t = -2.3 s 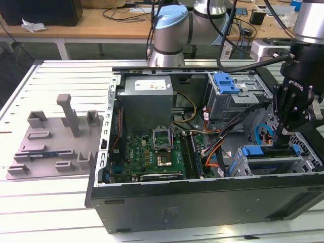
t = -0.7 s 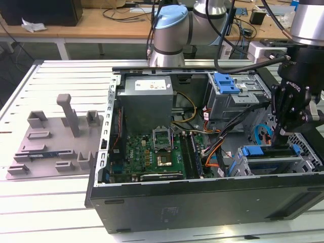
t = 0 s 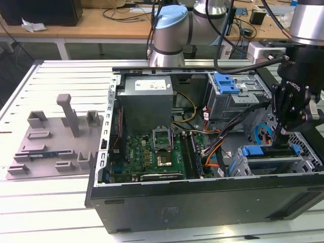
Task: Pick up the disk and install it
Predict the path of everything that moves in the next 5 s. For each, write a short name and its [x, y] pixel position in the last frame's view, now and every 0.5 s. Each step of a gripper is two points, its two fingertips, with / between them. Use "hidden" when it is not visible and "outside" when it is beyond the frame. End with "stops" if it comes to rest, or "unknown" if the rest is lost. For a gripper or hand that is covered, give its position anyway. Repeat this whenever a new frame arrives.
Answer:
blue SATA cable: [264, 135] [264, 135] [263, 134] [262, 134] [261, 133] stops
gripper: [279, 140]/[279, 141] [279, 140]/[279, 140] [276, 138]/[276, 138] [270, 129]/[270, 129] [267, 124]/[267, 124] [267, 123]/[267, 123] [267, 123]/[267, 123] [267, 123]/[267, 123] [268, 122]/[268, 123] [266, 120]/[270, 125] [266, 120]/[271, 125]

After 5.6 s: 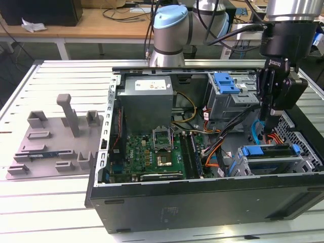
gripper: [265, 120]/[270, 126] [264, 120]/[270, 125] [264, 120]/[271, 125] [265, 117]/[272, 122] [267, 115]/[275, 120] [269, 118]/[277, 123] [271, 118]/[279, 124] [271, 120]/[279, 126] [270, 120]/[277, 126] [271, 121]/[278, 128] [272, 121]/[279, 128]

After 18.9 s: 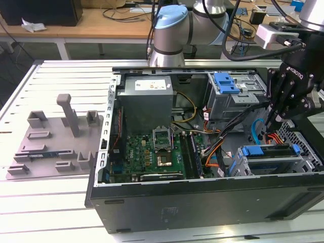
gripper: [270, 125]/[272, 127] [272, 127]/[274, 130] [275, 131]/[277, 133] [277, 134]/[279, 137] [277, 135]/[279, 137] [278, 135]/[279, 137] [278, 135]/[280, 137] [278, 135]/[280, 138] [278, 136]/[280, 139] [276, 138]/[278, 140] [276, 139]/[278, 141]

